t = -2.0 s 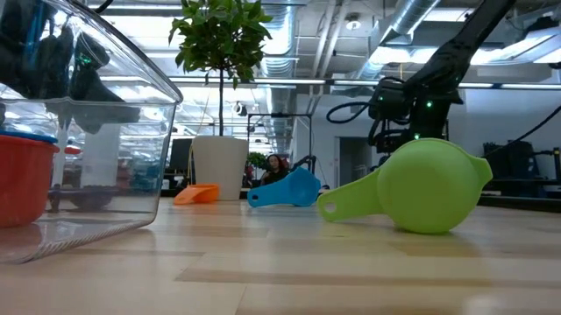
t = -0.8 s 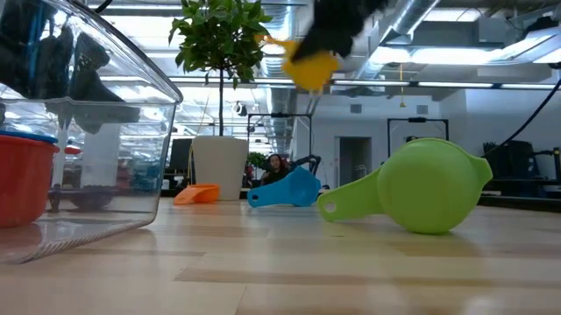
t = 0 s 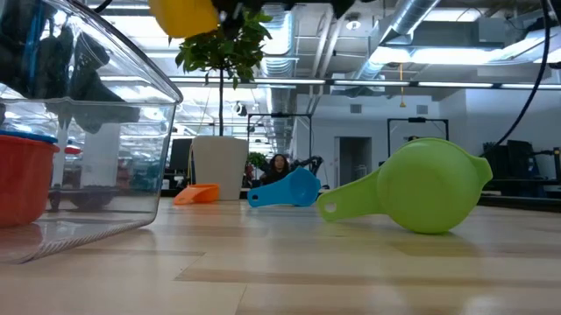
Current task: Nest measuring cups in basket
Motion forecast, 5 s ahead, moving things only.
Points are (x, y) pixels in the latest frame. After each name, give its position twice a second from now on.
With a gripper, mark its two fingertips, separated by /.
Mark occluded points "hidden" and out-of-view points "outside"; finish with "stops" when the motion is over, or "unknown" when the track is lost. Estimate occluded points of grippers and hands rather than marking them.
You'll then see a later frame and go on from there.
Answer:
yellow measuring cup: (182, 13) (168, 13) hidden hidden (84, 25) (66, 47) (46, 63) (41, 95) (41, 99) (36, 115) (30, 137)

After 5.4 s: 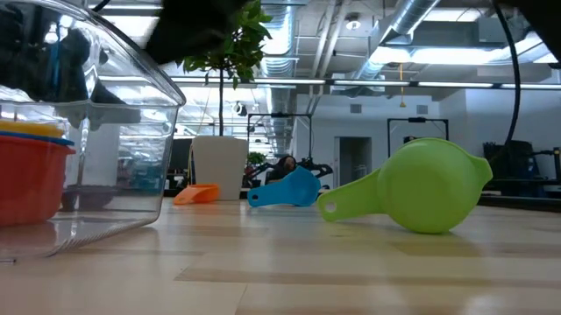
green measuring cup: (417, 187) (417, 187) (417, 187) (417, 187) (417, 187) (417, 187) (359, 186) (311, 186) stops
robot's right gripper: (133, 60)/(142, 67) (337, 130)/(337, 125) (423, 141)/(423, 136) (437, 138)/(436, 142) (427, 109)/(426, 116) (432, 117)/(429, 124) (426, 173)/(425, 177) (412, 191)/(412, 192) (362, 174)/(365, 172) (382, 183)/(388, 176) (384, 177)/(395, 174)

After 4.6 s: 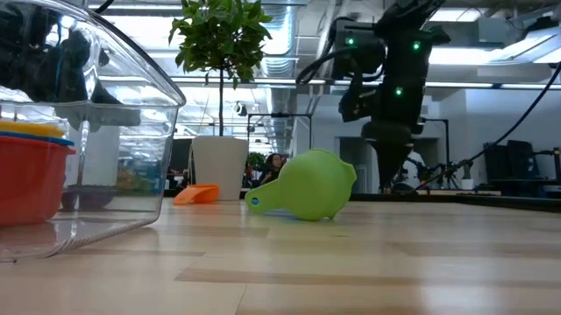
green measuring cup: (309, 186) (309, 186) (309, 186) (309, 186) (309, 186) (309, 186) (309, 186) (306, 185) (289, 189) (253, 201) (253, 201)
robot's right gripper: (384, 186)/(390, 178) (383, 177)/(393, 174) (378, 161)/(382, 163) (343, 101)/(341, 133) (319, 113)/(320, 141) (307, 124)/(311, 153) (311, 119)/(313, 150) (313, 114)/(318, 150) (310, 114)/(320, 151) (284, 91)/(291, 129) (250, 107)/(259, 127)

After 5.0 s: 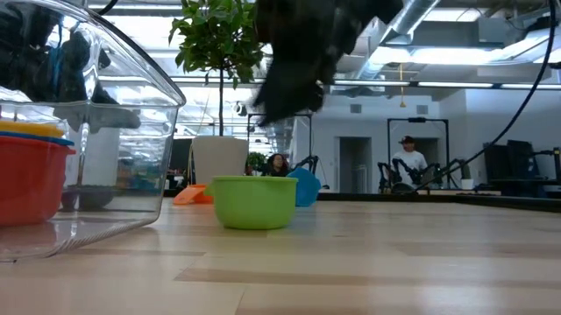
green measuring cup: (253, 201) (260, 200) (263, 199) (266, 198) (206, 99) (147, 1) (84, 16) (33, 31) (28, 49) (20, 69) (22, 82)
robot's right gripper: (250, 107)/(259, 127) (261, 181)/(274, 188) (271, 205)/(282, 208) (261, 194)/(262, 194) (265, 104)/(265, 104) outside outside (57, 36)/(59, 37) (40, 65)/(42, 66) (28, 76)/(32, 80) (24, 75)/(41, 88)

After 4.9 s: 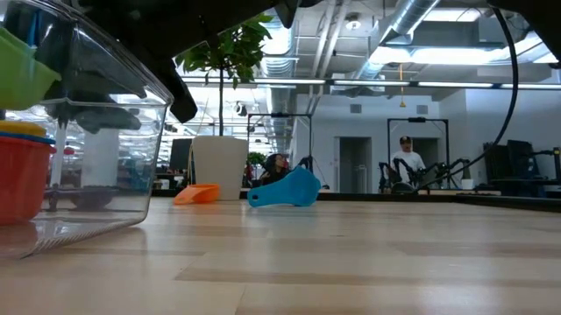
yellow measuring cup: (17, 152) (21, 154) (23, 155) (23, 155) (23, 155) (23, 155) (23, 155) (23, 155) (34, 155) (48, 156) (72, 156)
green measuring cup: (22, 72) (22, 122) (22, 142) (22, 142) (22, 142) (22, 142) (22, 142) (22, 142) (34, 142) (49, 142) (72, 143)
clear plastic basket: (73, 129) (77, 130) (78, 130) (78, 130) (78, 130) (78, 130) (78, 130) (78, 130) (88, 130) (101, 130) (117, 129)
red measuring cup: (22, 179) (28, 180) (30, 180) (30, 180) (30, 180) (30, 180) (30, 180) (30, 180) (41, 180) (55, 180) (75, 180)
dark blue measuring cup: (21, 166) (27, 167) (29, 168) (29, 168) (29, 168) (29, 168) (29, 168) (29, 168) (40, 168) (53, 168) (75, 168)
robot's left gripper: (138, 129)/(137, 128) (138, 130)/(137, 128) (138, 130)/(137, 128) (127, 131)/(126, 128) (88, 101)/(87, 93) outside outside outside outside outside (28, 149)/(20, 152)
robot's right gripper: (26, 77)/(38, 85) (17, 69)/(56, 98) (94, 20)/(114, 37) (324, 92)/(328, 89) (372, 115)/(373, 110) (366, 123)/(368, 118) (360, 125)/(362, 120) (335, 130)/(337, 127) (324, 134)/(326, 131) (321, 134)/(322, 131) (309, 133)/(309, 131)

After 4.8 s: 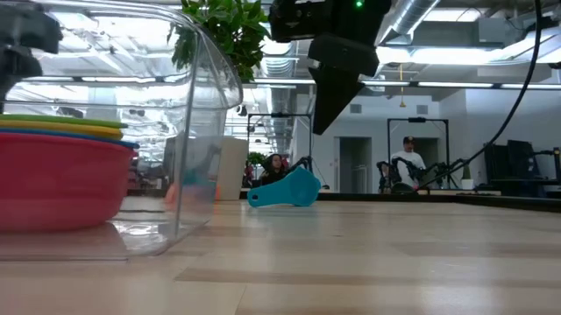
yellow measuring cup: (56, 156) (96, 156) (118, 157) (118, 157) (118, 157) (116, 157) (112, 157) stops
green measuring cup: (58, 142) (92, 144) (112, 145) (112, 145) (112, 145) (110, 144) stops
clear plastic basket: (109, 129) (130, 129) (142, 130) stops
red measuring cup: (63, 180) (92, 180) (112, 179) (112, 179) (112, 179) (110, 180) stops
dark blue measuring cup: (61, 168) (96, 168) (118, 169) (118, 169) (118, 169) (116, 169) stops
robot's left gripper: (1, 150)/outside (62, 145)/(57, 148) (77, 127)/(72, 128) (82, 76)/(78, 75) (83, 77)/(79, 76) (83, 77)/(79, 76) (83, 77)/(79, 76) (86, 77)/(83, 77) (93, 74)/(91, 74) (99, 71)/(97, 72) (102, 69)/(100, 70)
robot's right gripper: (318, 134)/(319, 132) (296, 132)/(297, 130) (262, 123)/(264, 121) (239, 119)/(241, 119) (246, 149)/(247, 148) (242, 138)/(243, 140) (266, 145)/(267, 144) (311, 163)/(312, 159) (329, 163)/(327, 160) (365, 145)/(363, 141) (372, 147)/(366, 140)

